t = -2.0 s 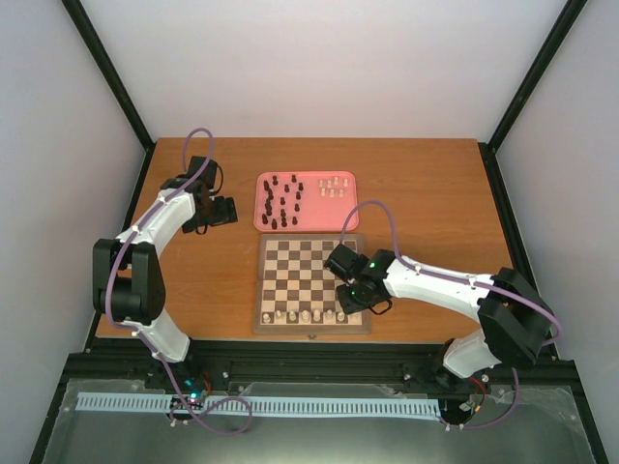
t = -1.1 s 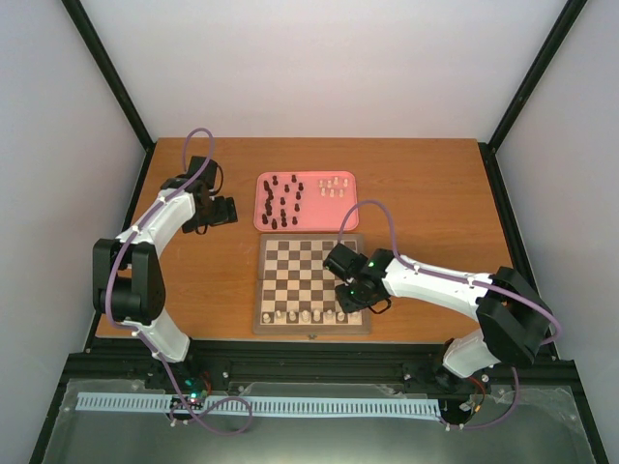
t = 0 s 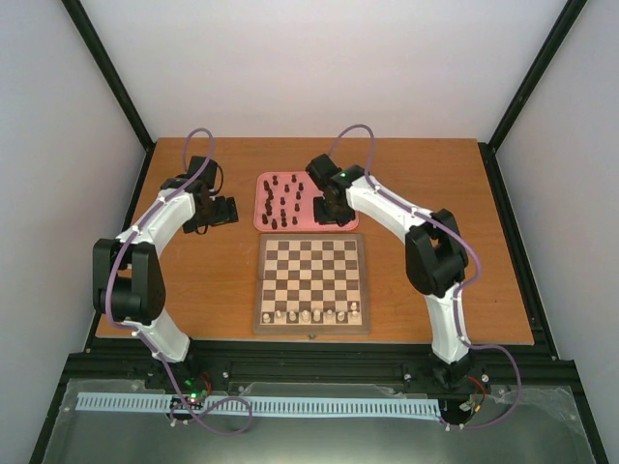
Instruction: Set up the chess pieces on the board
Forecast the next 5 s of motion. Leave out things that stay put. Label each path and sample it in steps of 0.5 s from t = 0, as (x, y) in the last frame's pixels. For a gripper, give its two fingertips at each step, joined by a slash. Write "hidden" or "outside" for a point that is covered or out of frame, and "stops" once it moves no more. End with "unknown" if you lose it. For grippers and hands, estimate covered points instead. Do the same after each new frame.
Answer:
robot's right gripper: (325, 220)/(334, 220) (337, 194)/(345, 194) (337, 186)/(345, 186) (335, 192)/(344, 192) (336, 192)/(344, 192) (338, 193)/(342, 193) (343, 197)/(346, 197) (331, 265)/(335, 265) (336, 286)/(340, 285) (338, 297)/(342, 296) (338, 303)/(342, 302)

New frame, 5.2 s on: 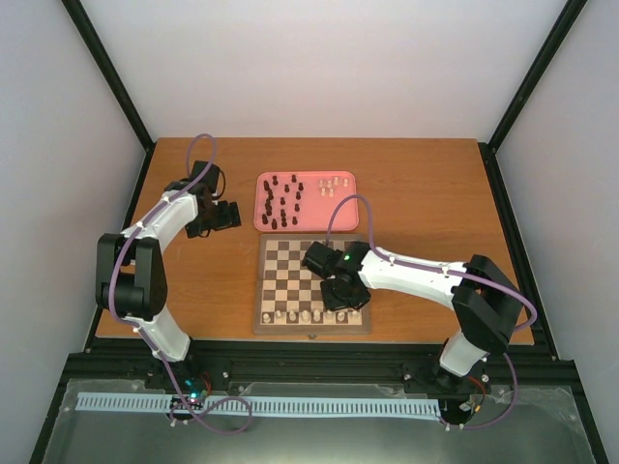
robot's right gripper: (338, 303)/(342, 303) (338, 305)/(342, 304) (336, 305)/(344, 304) (328, 289)/(341, 286) (328, 214)/(339, 214) (324, 192)/(333, 192) (326, 189)/(335, 188) (327, 190)/(336, 189) (330, 192)/(333, 191) (333, 196)/(336, 195) (322, 256)/(324, 255)

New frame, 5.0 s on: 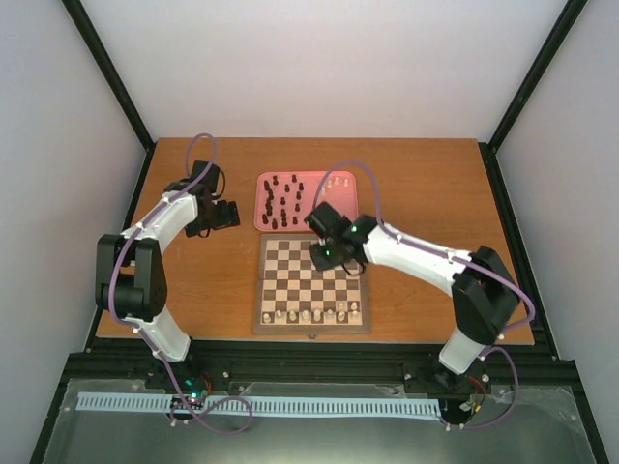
robot's right gripper: (322, 258)/(324, 257) (330, 289)/(333, 288) (326, 295)/(328, 294) (325, 299)/(327, 298) (324, 301)/(329, 299) (323, 301)/(333, 297) (317, 274)/(330, 270) (322, 211)/(333, 209) (314, 193)/(325, 192) stops

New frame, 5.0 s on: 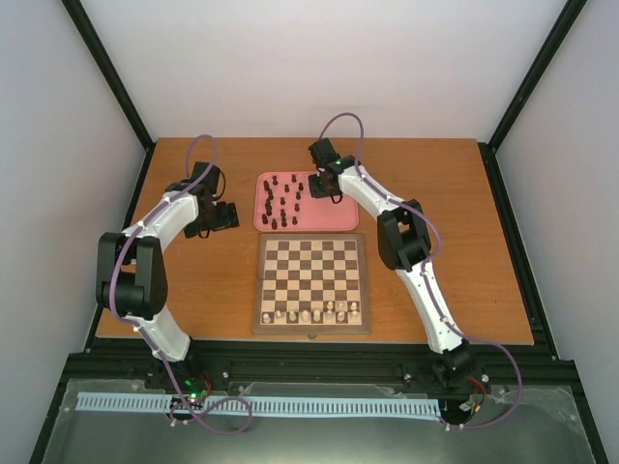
robot's right gripper: (318, 192)/(325, 190) (320, 192)/(323, 191) (326, 199)/(328, 199) (315, 232)/(317, 232) (318, 285)/(320, 284) (315, 296)/(317, 295) (314, 300)/(316, 299) (314, 302)/(316, 301) (313, 303)/(319, 299) (307, 290)/(318, 285) (320, 215)/(333, 212)

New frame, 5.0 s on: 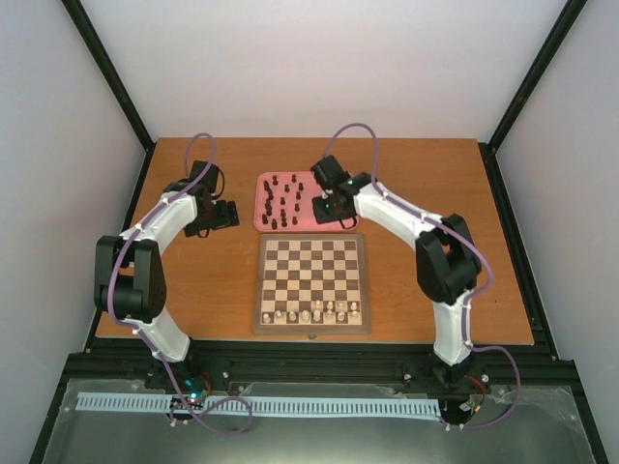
robot's right gripper: (319, 216)/(333, 213) (336, 186)/(348, 184) (336, 176)/(348, 175) (341, 181)/(351, 180) (340, 178)/(349, 178) (341, 181)/(348, 181) (343, 179)/(345, 179) (345, 187)/(347, 187) (307, 254)/(309, 253) (300, 279)/(302, 278) (297, 289)/(299, 288)

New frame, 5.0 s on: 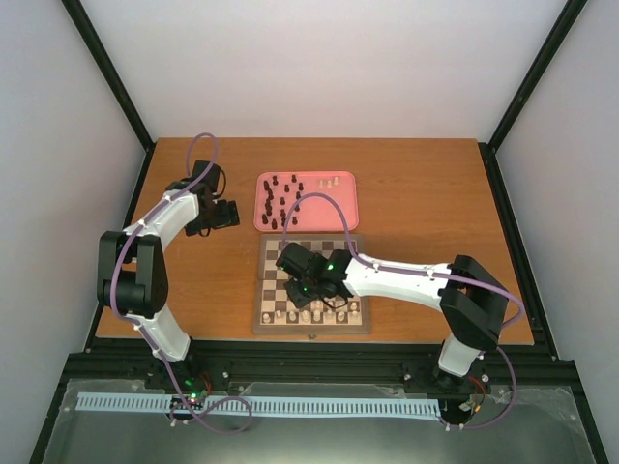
robot's right gripper: (296, 290)/(298, 289) (295, 296)/(297, 294) (297, 298)/(300, 297) (299, 299)/(301, 298) (298, 299)/(301, 297) (297, 299)/(301, 296) (294, 300)/(304, 294) (299, 250)/(313, 244) (324, 186)/(336, 185) (328, 176)/(339, 175) (331, 173)/(342, 172)

